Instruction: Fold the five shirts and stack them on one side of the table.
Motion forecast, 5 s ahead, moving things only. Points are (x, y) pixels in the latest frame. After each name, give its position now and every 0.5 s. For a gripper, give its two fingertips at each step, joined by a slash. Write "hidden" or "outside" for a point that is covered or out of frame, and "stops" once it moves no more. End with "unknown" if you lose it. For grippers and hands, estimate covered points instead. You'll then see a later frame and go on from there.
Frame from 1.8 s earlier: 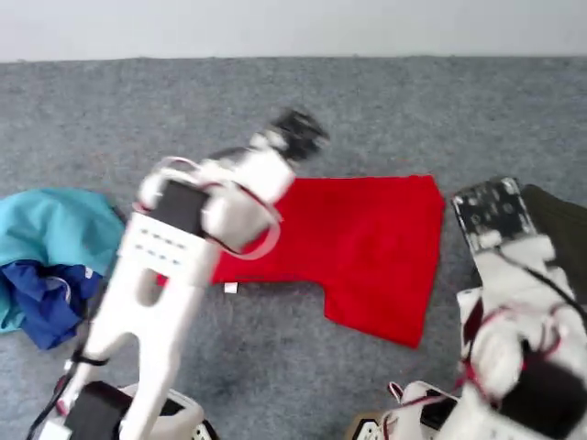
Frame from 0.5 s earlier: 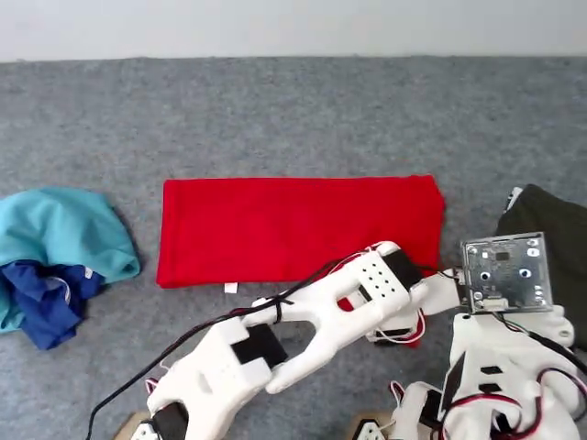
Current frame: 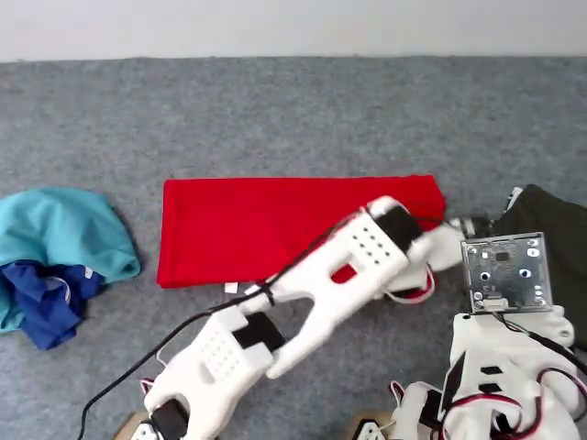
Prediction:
left gripper: (390, 293)/(388, 289) (369, 238)/(365, 234) (352, 228)/(339, 213) (346, 223)/(329, 205) (341, 244)/(326, 227) (339, 252)/(325, 235) (330, 252)/(316, 236) (316, 248)/(301, 232) (312, 247)/(297, 232) (315, 249)/(300, 233) (319, 250)/(303, 234)

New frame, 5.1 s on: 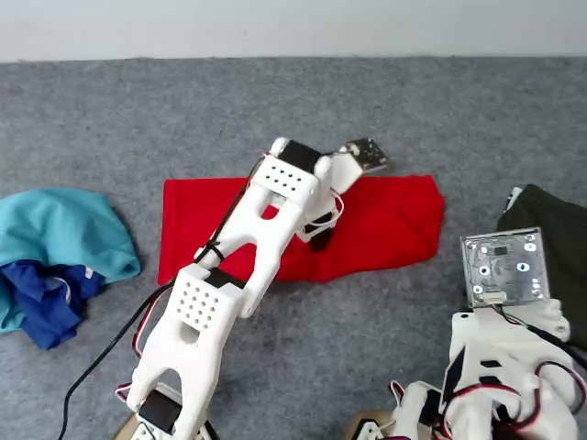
red shirt: (301, 229) (301, 229) (301, 229) (301, 229) (301, 229) (301, 229) (296, 226) (302, 218) (337, 211) (360, 212) (359, 223)
left gripper: (319, 250)/(304, 235) (338, 236)/(324, 220) (331, 250)/(316, 235) (277, 243)/(251, 233) (222, 235)/(186, 230) (200, 237)/(158, 234) (196, 228)/(171, 224) (223, 202)/(217, 200) (315, 188)/(309, 185) (386, 189)/(380, 185) (394, 205)/(385, 198)

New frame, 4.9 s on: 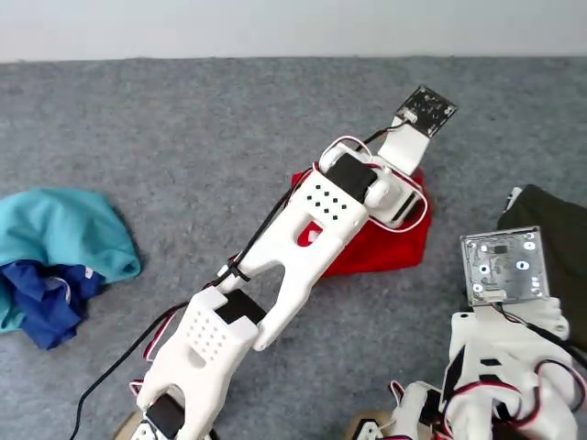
left gripper: (404, 211)/(397, 205) (354, 181)/(338, 170) (377, 241)/(369, 234) (361, 212)/(353, 206) (238, 178)/(229, 174) (152, 200)/(143, 198) (67, 222)/(58, 221) (39, 229)/(29, 229) (39, 229)/(29, 229) (40, 229)/(30, 229) (44, 229)/(35, 229)
right gripper: (499, 303)/(508, 303) (499, 303)/(508, 303) (499, 303)/(508, 303) (490, 300)/(499, 300) (452, 279)/(461, 277) (437, 243)/(446, 241) (421, 208)/(431, 205) (376, 216)/(385, 212) (346, 256)/(355, 251) (353, 244)/(368, 241) (366, 226)/(396, 228)

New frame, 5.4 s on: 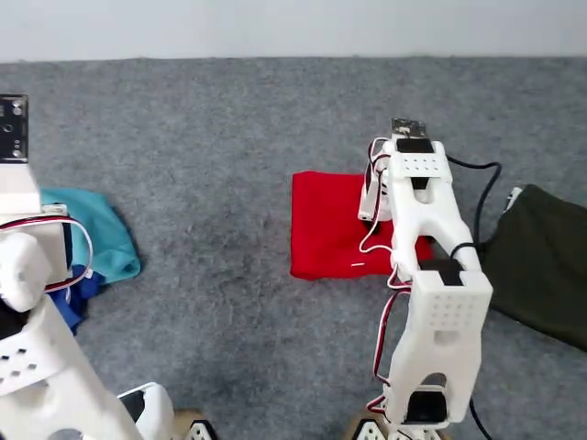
red shirt: (362, 225) (345, 238) (360, 245) (372, 216) (375, 205) (375, 204) (376, 204) (421, 206) (476, 209) (532, 213) (548, 256)
right gripper: (372, 232)/(396, 235) (369, 245)/(381, 244) (386, 235)/(393, 230) (401, 202)/(410, 190) (384, 188)/(408, 181) (374, 196)/(407, 202) (370, 204)/(403, 216) (417, 205)/(442, 215) (476, 204)/(493, 211) (536, 203)/(544, 207) (565, 248)/(573, 255)

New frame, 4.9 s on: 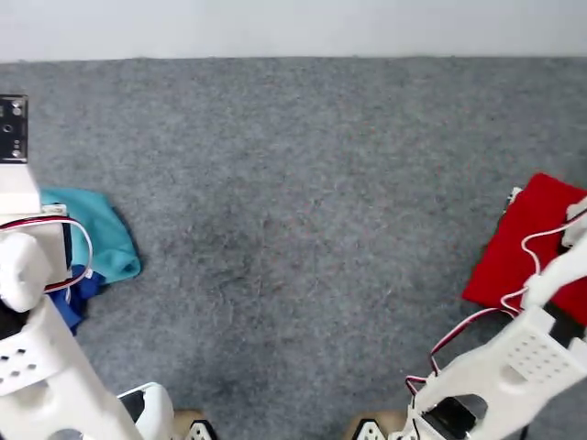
teal shirt: (55, 249) (55, 249) (55, 249) (55, 249) (55, 249) (55, 249) (54, 248) (52, 247) (51, 246) (109, 203) (183, 150)
blue shirt with white print: (50, 299) (50, 299) (50, 299) (50, 299) (50, 299) (50, 299) (49, 297) (48, 294) (48, 292) (71, 278) (100, 261)
left gripper: (44, 229)/(35, 229) (44, 229)/(35, 229) (44, 229)/(35, 229) (94, 258)/(70, 255) (122, 257)/(77, 242) (118, 249)/(80, 234) (114, 242)/(84, 229) (110, 234)/(88, 224) (105, 227)/(93, 219) (144, 166)/(134, 159) (193, 92)/(184, 86)
right gripper: (562, 246)/(570, 251) (578, 258)/(585, 269) (578, 266)/(585, 277) (536, 266)/(548, 270) (510, 301)/(520, 302) (509, 301)/(519, 302) (509, 301)/(519, 302) (509, 301)/(519, 302) (509, 301)/(519, 302) (510, 299)/(520, 300) (512, 296)/(522, 298)

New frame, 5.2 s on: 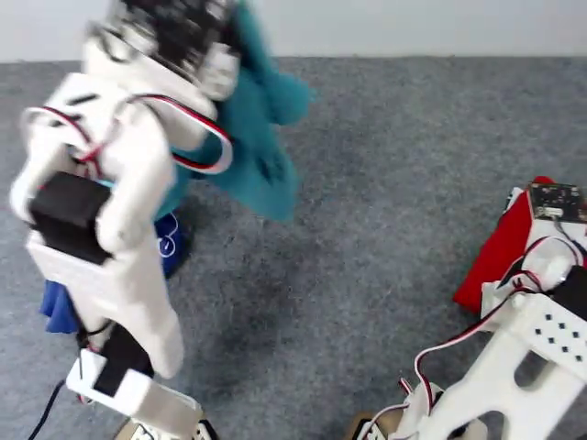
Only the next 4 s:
teal shirt: (213, 128) (278, 198) (327, 253) (312, 253) (306, 253) (306, 253) (306, 253) (304, 250) (295, 236)
left gripper: (213, 62)/(204, 57) (237, 143)/(225, 135) (248, 209)/(234, 199) (211, 218)/(199, 210) (256, 255)/(247, 243) (346, 305)/(343, 284) (391, 343)/(388, 319) (379, 335)/(377, 318) (362, 281)/(359, 275)
right gripper: (513, 295)/(523, 297) (512, 295)/(522, 297) (503, 293)/(513, 294) (460, 283)/(470, 280) (475, 287)/(486, 286) (525, 308)/(535, 310) (547, 320)/(557, 324) (558, 335)/(567, 341) (558, 335)/(567, 341)

